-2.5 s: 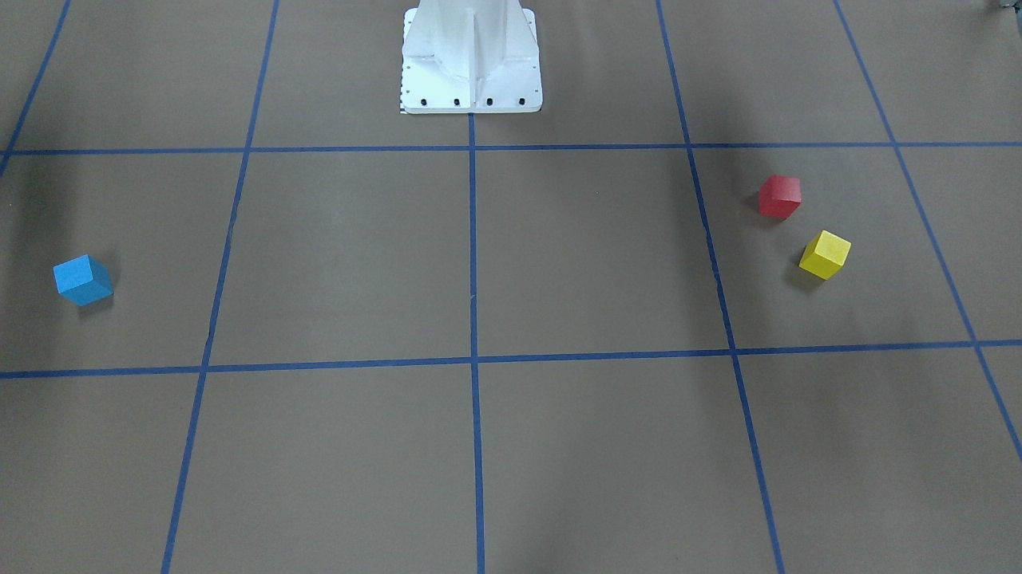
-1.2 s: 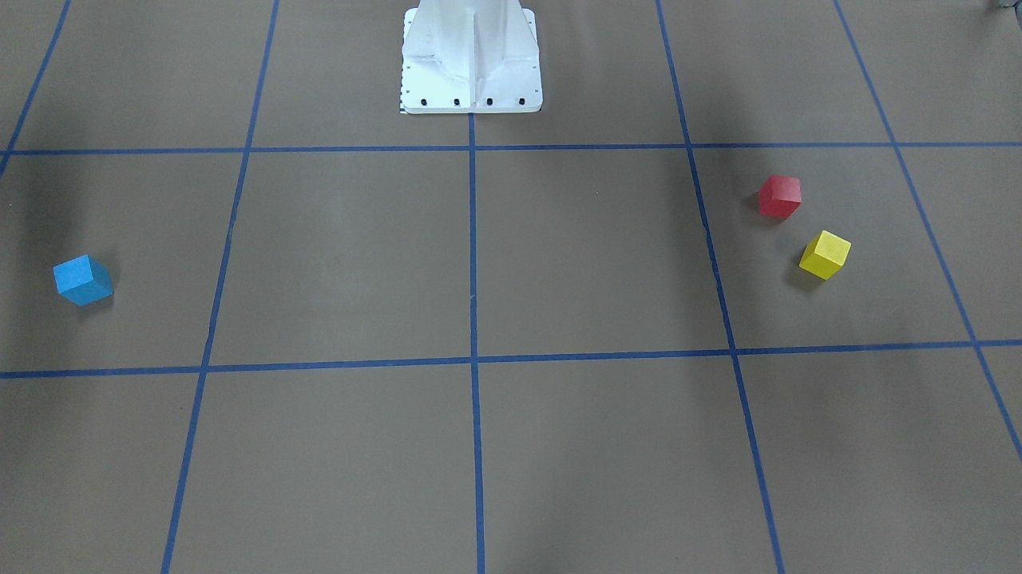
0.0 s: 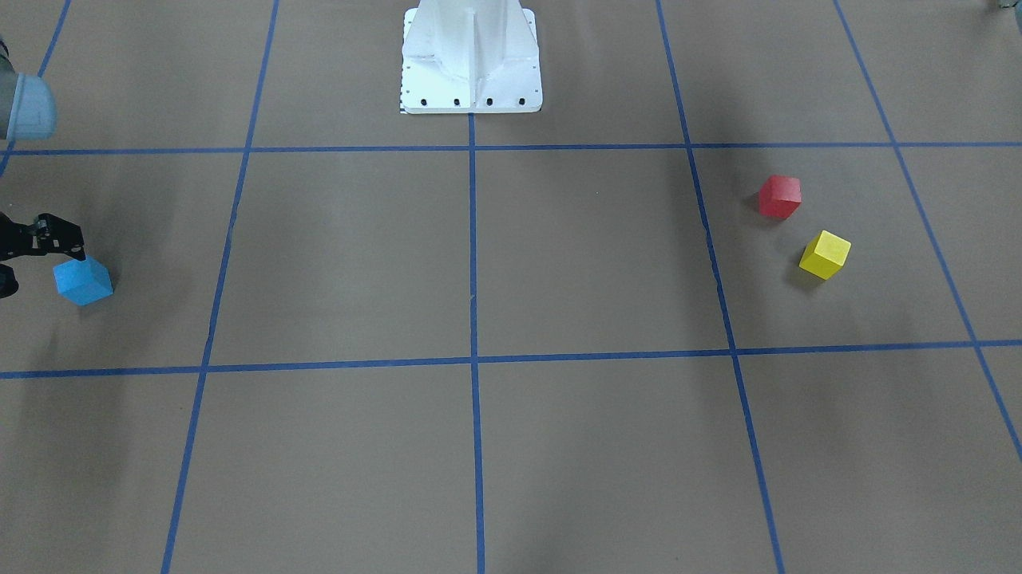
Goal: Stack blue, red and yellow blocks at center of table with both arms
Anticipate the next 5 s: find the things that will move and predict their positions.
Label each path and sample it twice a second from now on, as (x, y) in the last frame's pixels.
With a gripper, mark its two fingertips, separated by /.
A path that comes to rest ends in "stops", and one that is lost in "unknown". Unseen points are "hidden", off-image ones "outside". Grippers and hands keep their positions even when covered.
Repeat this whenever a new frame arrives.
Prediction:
blue block: (83, 281) (83, 281) (83, 281) (123, 284) (198, 290) (277, 293) (363, 291) (449, 289) (470, 284) (479, 281) (479, 281)
robot's left gripper: outside outside outside outside outside outside outside outside outside outside outside/(1009, 223)
robot's right gripper: (83, 254)/(19, 273) (99, 258)/(39, 277) (109, 269)/(52, 289) (107, 275)/(74, 287) (152, 284)/(114, 296) (346, 289)/(308, 295) (452, 287)/(418, 290) (477, 281)/(445, 283) (491, 278)/(459, 278) (508, 275)/(452, 276) (452, 307)/(388, 305)

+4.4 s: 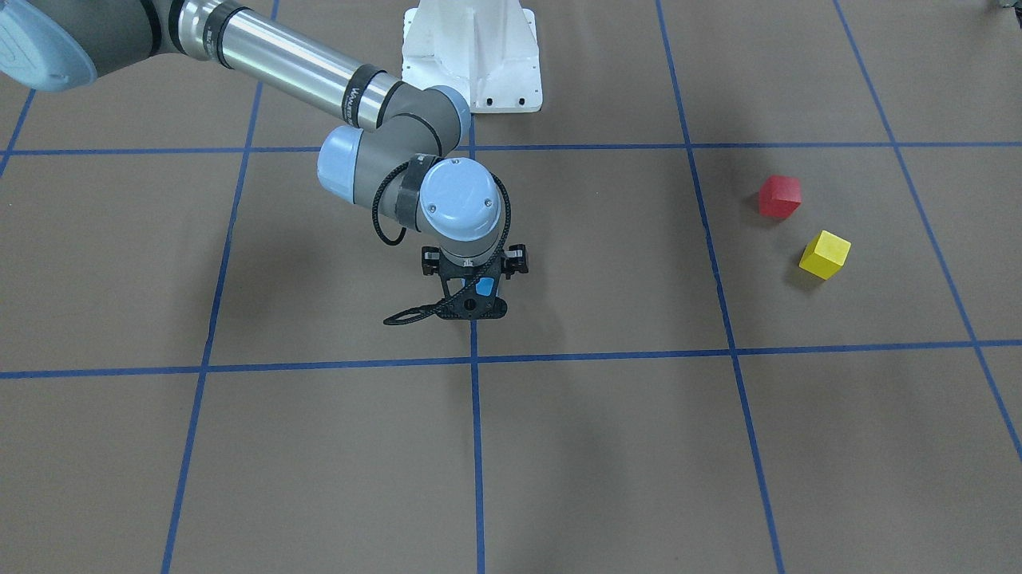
red block: (779, 196) (779, 196) (779, 196) (779, 196) (779, 196) (779, 196) (779, 196) (777, 194) (775, 191) (756, 186) (674, 181)
robot's left gripper: outside outside (939, 219)/(882, 227) (829, 175)/(778, 181) (817, 168)/(766, 172) (815, 178)/(763, 180) (807, 190)/(755, 191) (805, 196)/(754, 196) (801, 200)/(758, 200) (778, 183)/(748, 182) (690, 177)/(656, 179)
robot's right gripper: (506, 275)/(451, 276) (480, 296)/(418, 296) (332, 341)/(264, 341) (189, 365)/(116, 374) (173, 366)/(100, 376) (178, 365)/(106, 375) (180, 364)/(109, 374) stops

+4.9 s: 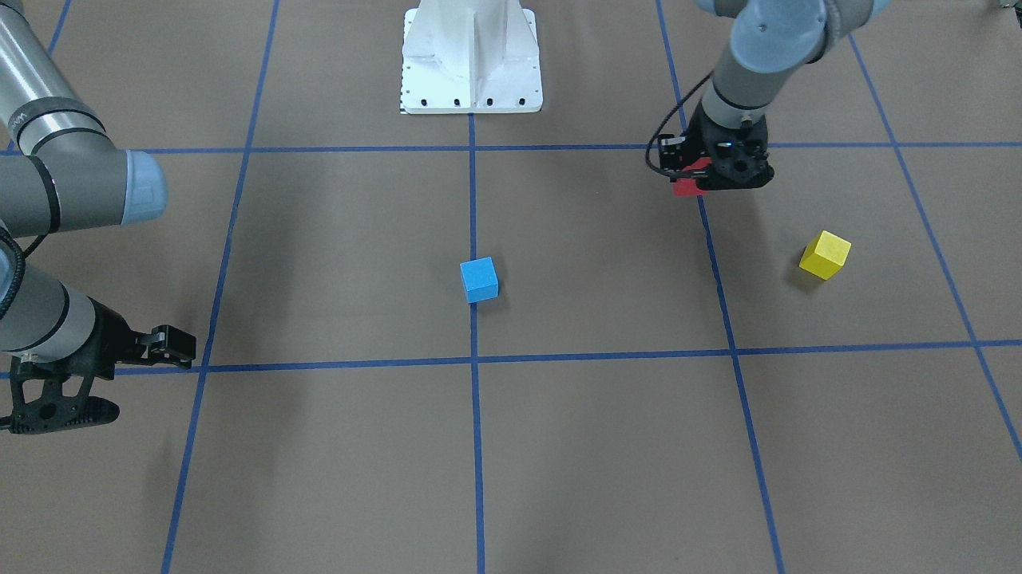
red block: (691, 177) (563, 203) (516, 233) (476, 263) stops
robot's left gripper: (708, 178)/(676, 179) (580, 203)/(544, 209) (508, 250)/(473, 256) (494, 261)/(461, 265) (494, 261)/(461, 266) (495, 266)/(462, 270) (508, 264)/(452, 269) (540, 256)/(477, 262) (692, 260)/(628, 261) (801, 246)/(740, 239) (836, 241)/(780, 221)
robot's right gripper: (187, 362)/(116, 371) (149, 367)/(76, 378) (13, 372)/outside outside outside outside outside outside outside outside outside

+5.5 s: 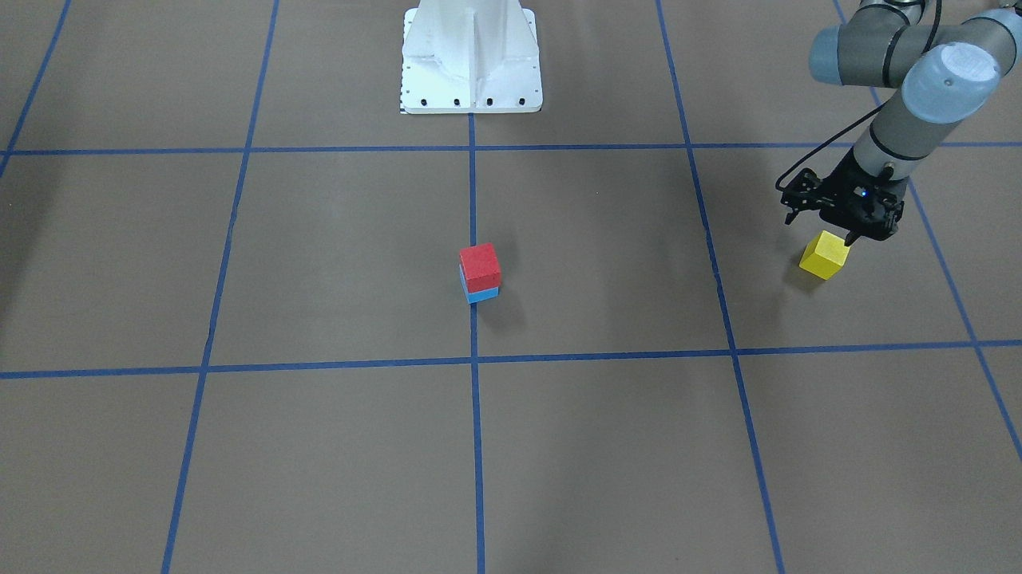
yellow block: (824, 255) (824, 255) (824, 255) (825, 255) (825, 254) (760, 249) (660, 244) (559, 239) (511, 239) (497, 241) (483, 244)
robot's left gripper: (845, 245)/(791, 224) (848, 256)/(795, 236) (853, 261)/(801, 240) (849, 270)/(798, 250) (840, 268)/(809, 256) (795, 259)/(760, 249) (641, 224)/(603, 220) (545, 228)/(508, 231) (520, 240)/(484, 246) (506, 244)/(470, 249) (497, 245)/(462, 250)

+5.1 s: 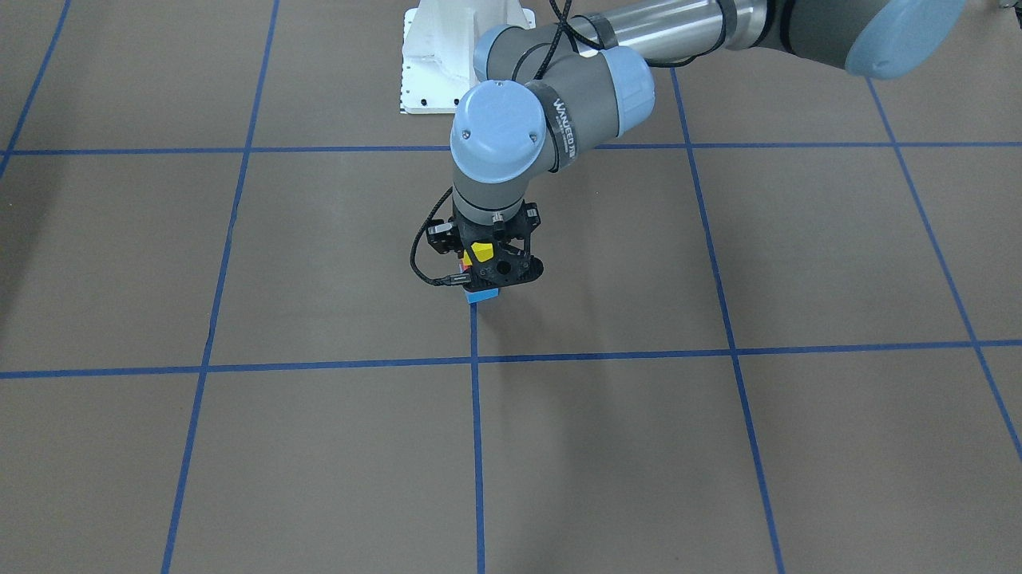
robot's left gripper: (497, 245)/(462, 250) (499, 246)/(464, 252) (499, 249)/(465, 255) (498, 252)/(463, 257) (498, 253)/(464, 258) (501, 252)/(460, 259) (512, 250)/(451, 259) (574, 253)/(512, 260) (795, 256)/(730, 252) outside outside

